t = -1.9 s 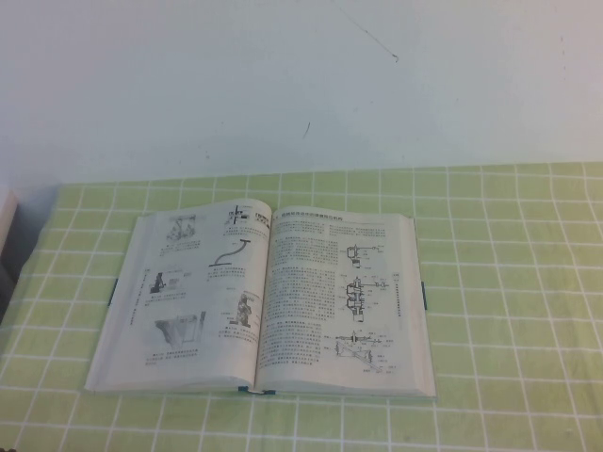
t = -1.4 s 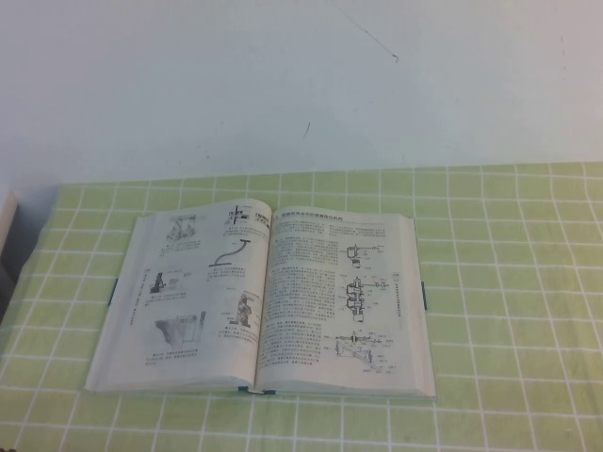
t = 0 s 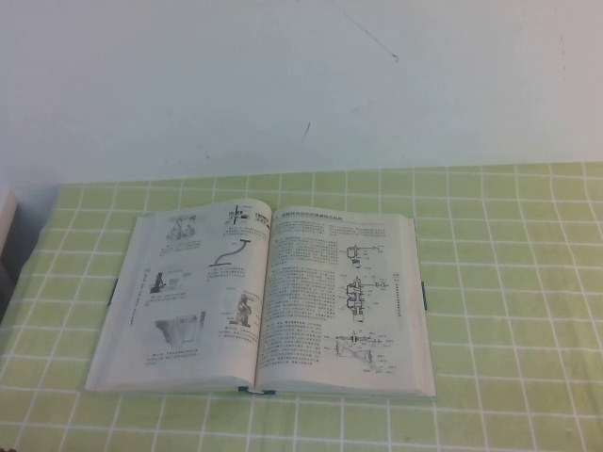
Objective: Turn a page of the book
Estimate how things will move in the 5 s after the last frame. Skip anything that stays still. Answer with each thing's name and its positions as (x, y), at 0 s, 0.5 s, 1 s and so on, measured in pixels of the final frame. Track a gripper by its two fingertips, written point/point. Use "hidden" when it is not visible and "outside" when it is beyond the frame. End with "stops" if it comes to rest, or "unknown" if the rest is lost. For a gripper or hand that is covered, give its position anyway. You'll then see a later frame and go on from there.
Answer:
robot's left gripper: outside outside outside outside outside outside outside outside outside (80, 332)/(80, 332) (153, 275)/(153, 275)

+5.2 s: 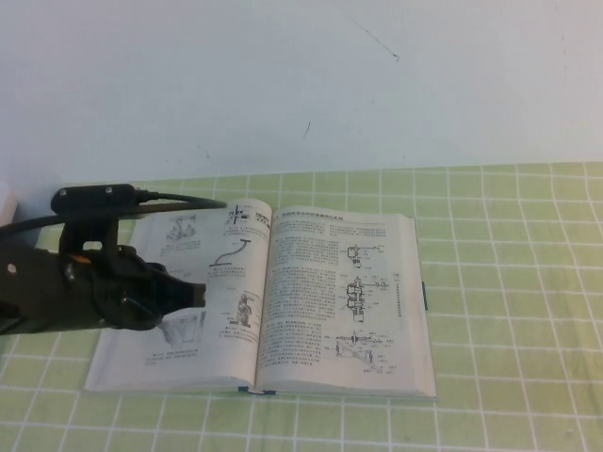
robot's left gripper: (167, 279)/(167, 279) (167, 297)/(167, 297) (166, 297)/(166, 297) (171, 320)/(171, 320) (178, 309)/(178, 309) (191, 280)/(191, 280) (199, 301)/(199, 301) (200, 303)/(200, 303) stops
robot's right gripper: outside (568, 331)/(587, 326) (427, 305)/(451, 304) (393, 313)/(416, 313) (394, 335)/(417, 335) (393, 334)/(416, 335) (384, 328)/(405, 329) (379, 322)/(399, 325) (382, 304)/(404, 306) (382, 309)/(403, 312) (373, 290)/(393, 293)

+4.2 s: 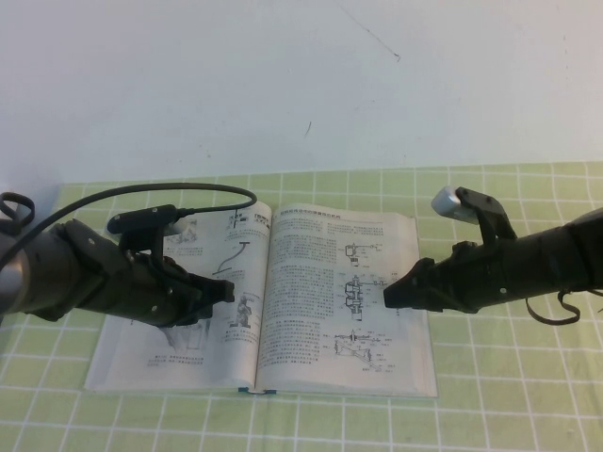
robot's left gripper: (203, 302)/(203, 302) (204, 302)/(204, 302) (204, 303)/(204, 303) (204, 303)/(204, 303) (206, 302)/(206, 302) (207, 302)/(207, 302) (207, 302)/(207, 302) (209, 303)/(209, 303) (236, 287)/(236, 287) stops
robot's right gripper: (386, 301)/(408, 303) (380, 307)/(401, 310) (380, 306)/(401, 307) (385, 315)/(407, 317) (371, 313)/(393, 315) (384, 295)/(405, 298) (387, 328)/(409, 332) (374, 314)/(393, 319) (387, 306)/(407, 309) (388, 301)/(409, 304) (389, 301)/(410, 305)

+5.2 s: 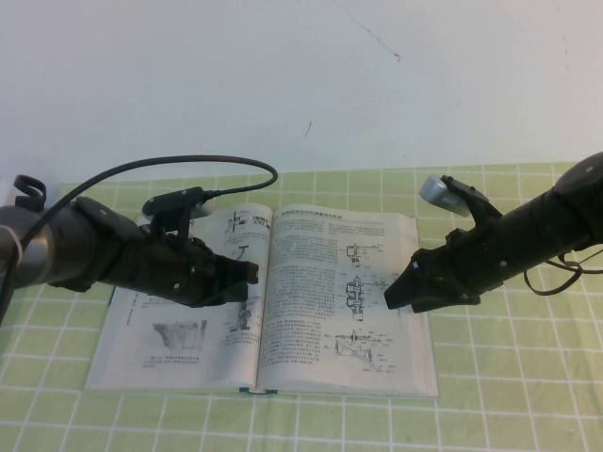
printed book page: (335, 297) (335, 297) (335, 297) (333, 295) (323, 290) (317, 286) (309, 276) (300, 263) (300, 257) (302, 251) (303, 246)
robot's left gripper: (239, 287)/(239, 287) (239, 287)/(239, 287) (239, 287)/(239, 287) (239, 287)/(239, 287) (239, 287)/(239, 287) (240, 287)/(240, 287) (241, 287)/(242, 287) (242, 288)/(242, 288) (242, 288)/(242, 288) (227, 253)/(227, 253) (271, 344)/(271, 344)
robot's right gripper: (388, 301)/(410, 305) (379, 307)/(401, 310) (394, 310)/(417, 312) (387, 315)/(409, 319) (368, 317)/(387, 323) (355, 308)/(372, 315) (348, 301)/(364, 308) (333, 272)/(343, 282) (330, 266)/(339, 277) (328, 255)/(336, 268) (328, 255)/(335, 267)

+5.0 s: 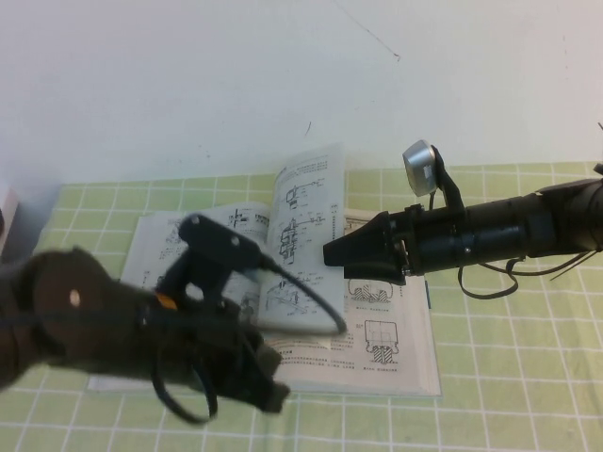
printed book page: (303, 246) (294, 248) (272, 251) (209, 264) (191, 294) stops
robot's left gripper: (271, 344)/(271, 344) (295, 354)/(295, 354) (287, 321)/(287, 321) (271, 309)/(271, 309) (215, 346)/(215, 346) (195, 290)/(195, 290) (129, 288)/(129, 288) (101, 324)/(101, 324) (95, 310)/(95, 310) (95, 310)/(95, 310) (22, 353)/(22, 353)
robot's right gripper: (328, 255)/(335, 267) (328, 254)/(335, 265) (328, 249)/(336, 262) (357, 258)/(361, 262) (448, 287)/(448, 287) outside outside outside outside outside outside

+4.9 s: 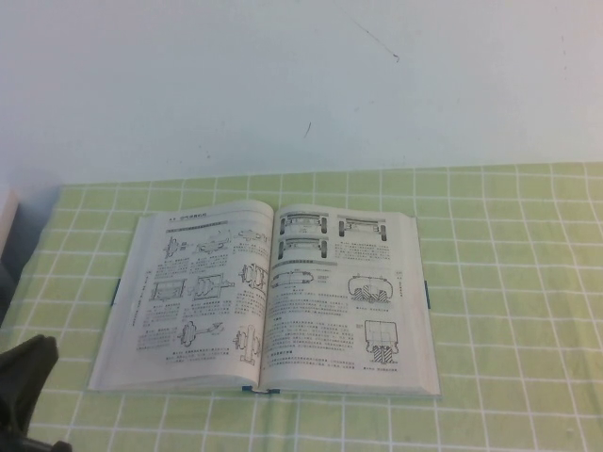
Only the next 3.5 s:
robot's left gripper: (43, 333)/(43, 333) outside outside outside stops

